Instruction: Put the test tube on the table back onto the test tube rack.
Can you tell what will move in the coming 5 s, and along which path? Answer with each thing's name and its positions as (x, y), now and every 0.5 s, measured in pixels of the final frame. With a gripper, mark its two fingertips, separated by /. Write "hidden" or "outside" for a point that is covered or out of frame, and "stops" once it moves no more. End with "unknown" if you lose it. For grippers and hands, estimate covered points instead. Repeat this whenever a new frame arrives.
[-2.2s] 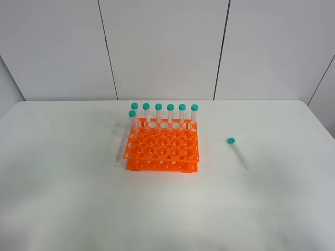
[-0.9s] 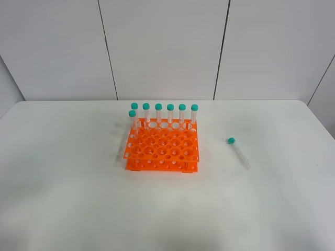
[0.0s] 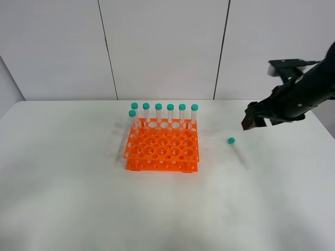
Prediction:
clear test tube with green cap: (239, 153) (239, 153) (239, 153) (239, 153) (239, 153) (239, 153) (238, 153) (238, 152) (237, 150) (238, 143) (211, 107)
right gripper: (243, 128)/(250, 125) (238, 145)/(256, 141) (234, 156)/(258, 151) (233, 160)/(256, 156) (232, 165)/(255, 160) (234, 165)/(252, 162) (237, 164)/(248, 162) (239, 163)/(245, 161) (238, 161)/(244, 159) (239, 153)/(244, 151) (212, 119)/(218, 116)

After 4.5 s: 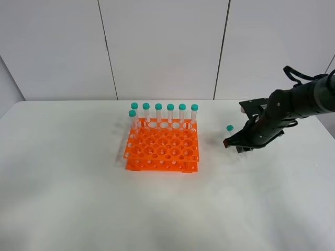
clear test tube with green cap: (238, 142) (210, 105) (182, 68) (142, 58) (148, 78) (157, 91) stops
left gripper: outside outside outside outside outside outside outside outside outside (28, 89)/(10, 81) (80, 82)/(62, 74)
right gripper: (239, 152)/(244, 151) (211, 117)/(217, 115) (184, 82)/(189, 79) (144, 75)/(151, 71) (149, 95)/(157, 90) (157, 108)/(165, 103) stops

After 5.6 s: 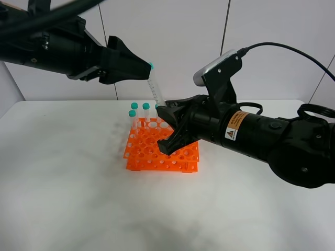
clear test tube with green cap: (157, 93) (157, 93) (157, 93) (157, 93) (157, 92) (159, 88) (161, 84) (162, 84) stops
left gripper: (150, 72)/(130, 65) (157, 73)/(137, 65) (168, 76)/(147, 66) (165, 78)/(151, 69) (163, 76)/(157, 71) (166, 73)/(162, 69) (169, 69)/(166, 67) (170, 68)/(167, 65) (171, 67)/(168, 64) (171, 66)/(168, 63) (171, 64)/(167, 62)
right gripper: (158, 110)/(165, 105) (158, 110)/(165, 105) (158, 110)/(165, 105) (158, 110)/(165, 105) (158, 110)/(166, 104) (158, 107)/(167, 101) (158, 106)/(170, 97) (153, 109)/(174, 94) (149, 112)/(179, 91) (147, 117)/(182, 91) (149, 128)/(184, 99)

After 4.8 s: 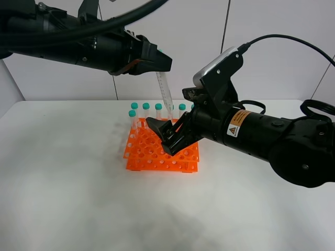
right gripper: (147, 121)/(183, 93) (152, 135)/(185, 106) (171, 151)/(193, 135) (202, 149)/(214, 143) (236, 135)/(242, 131) (263, 129)/(267, 126) (282, 120)/(286, 117) (298, 106)/(301, 104) (313, 93)/(316, 90) outside outside

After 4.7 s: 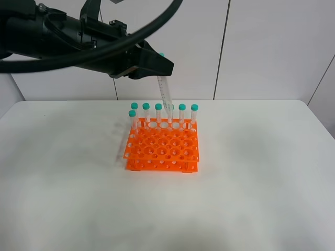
clear test tube with green cap: (164, 86) (164, 86) (164, 86) (164, 86) (163, 86) (153, 83) (144, 82) (144, 89) (147, 99) (146, 105) (146, 113)
left gripper: (173, 70)/(169, 67) (173, 70)/(169, 67) (173, 70)/(169, 67) (173, 70)/(169, 67) (172, 70)/(169, 67) (161, 69)/(157, 66) (152, 73)/(147, 70) (152, 82)/(148, 80) (155, 92)/(152, 90) (154, 98)/(150, 95) (154, 105)/(150, 102)

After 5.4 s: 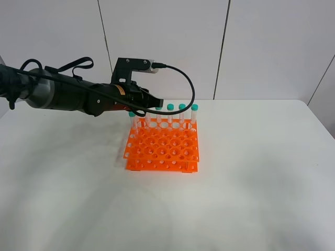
clear test tube with green cap: (147, 113) (142, 113) (144, 115) (144, 123) (145, 123) (146, 125) (146, 127) (147, 129) (148, 130) stops
left gripper: (155, 105)/(151, 102) (150, 105)/(147, 102) (153, 107)/(149, 104) (152, 115)/(148, 112) (152, 115)/(149, 112) (153, 117)/(149, 114) (154, 119)/(150, 116) (154, 121)/(151, 118) (155, 122)/(151, 119) stops

